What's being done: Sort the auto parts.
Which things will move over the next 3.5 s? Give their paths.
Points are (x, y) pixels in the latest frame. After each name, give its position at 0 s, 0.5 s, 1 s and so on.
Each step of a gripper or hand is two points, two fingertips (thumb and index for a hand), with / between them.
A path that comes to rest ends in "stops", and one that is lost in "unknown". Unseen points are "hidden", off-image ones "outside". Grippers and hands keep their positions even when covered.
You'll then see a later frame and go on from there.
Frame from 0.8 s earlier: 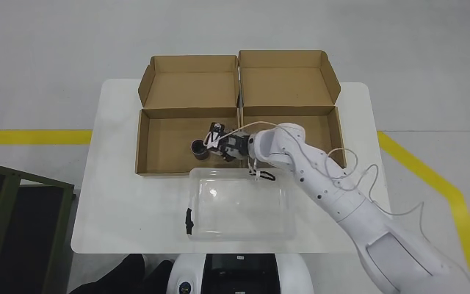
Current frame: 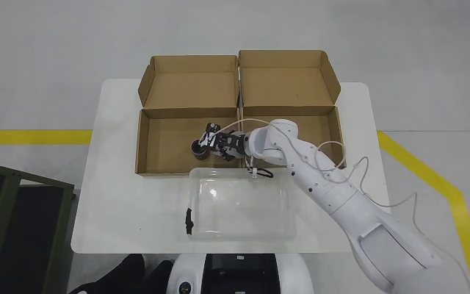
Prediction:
robot's right gripper: (213, 154)/(218, 137) (208, 151)/(214, 126) (211, 156)/(224, 107) (238, 168)/(261, 114) (287, 170)/(323, 126) (322, 175)/(365, 137) stops

